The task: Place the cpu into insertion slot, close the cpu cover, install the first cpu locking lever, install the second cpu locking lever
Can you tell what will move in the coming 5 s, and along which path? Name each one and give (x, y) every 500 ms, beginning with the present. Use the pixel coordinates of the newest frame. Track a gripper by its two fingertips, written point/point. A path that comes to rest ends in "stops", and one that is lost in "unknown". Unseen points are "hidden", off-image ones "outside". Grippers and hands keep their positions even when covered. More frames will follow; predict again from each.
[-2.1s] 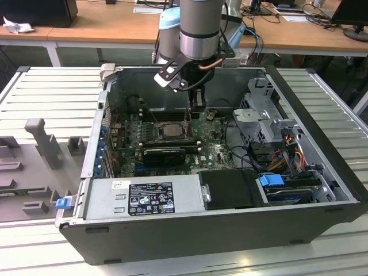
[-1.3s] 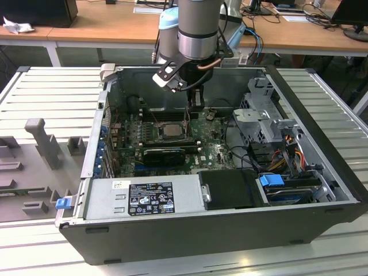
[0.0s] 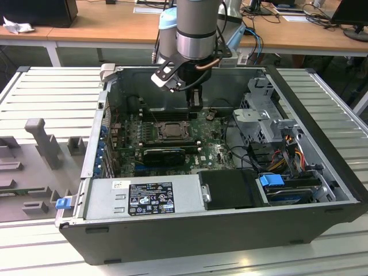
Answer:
gripper: (192, 119)/(192, 118) (191, 119)/(191, 118) (191, 119)/(191, 118) (189, 119)/(189, 118) (185, 119)/(185, 119) (182, 122)/(182, 122) (176, 125)/(176, 125) (172, 124)/(172, 124) (172, 123)/(172, 123) (172, 121)/(172, 121) (172, 120)/(172, 120)

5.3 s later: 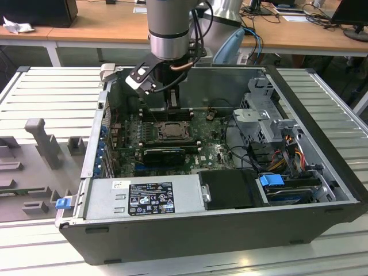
gripper: (172, 119)/(172, 119) (172, 117)/(172, 117) (172, 113)/(172, 113) (172, 111)/(172, 111) stops

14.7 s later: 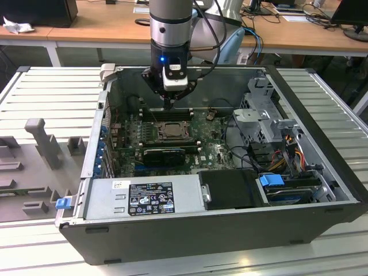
gripper: (168, 109)/(168, 109) (168, 109)/(168, 109) (168, 109)/(168, 109) (168, 109)/(168, 109) (168, 109)/(167, 109) (168, 109)/(167, 109) (167, 109)/(167, 109) (165, 109)/(165, 109) (160, 109)/(160, 109) (159, 110)/(159, 110) (148, 112)/(148, 112)

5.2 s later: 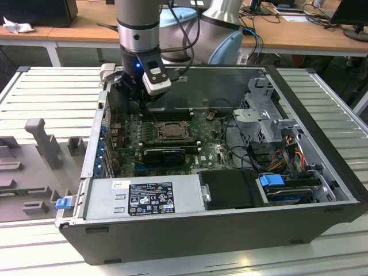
metal CPU locking lever: (150, 112) (150, 112) (151, 112) (154, 111) (161, 112) (170, 117) stops
gripper: (144, 113)/(144, 113) (142, 114)/(142, 114) (142, 109)/(142, 109) (148, 109)/(147, 109) (157, 109)/(157, 109) (166, 110)/(165, 110) (171, 110)/(171, 110) (171, 110)/(170, 110) (172, 112)/(172, 112) (173, 114)/(173, 114) (175, 114)/(174, 114)

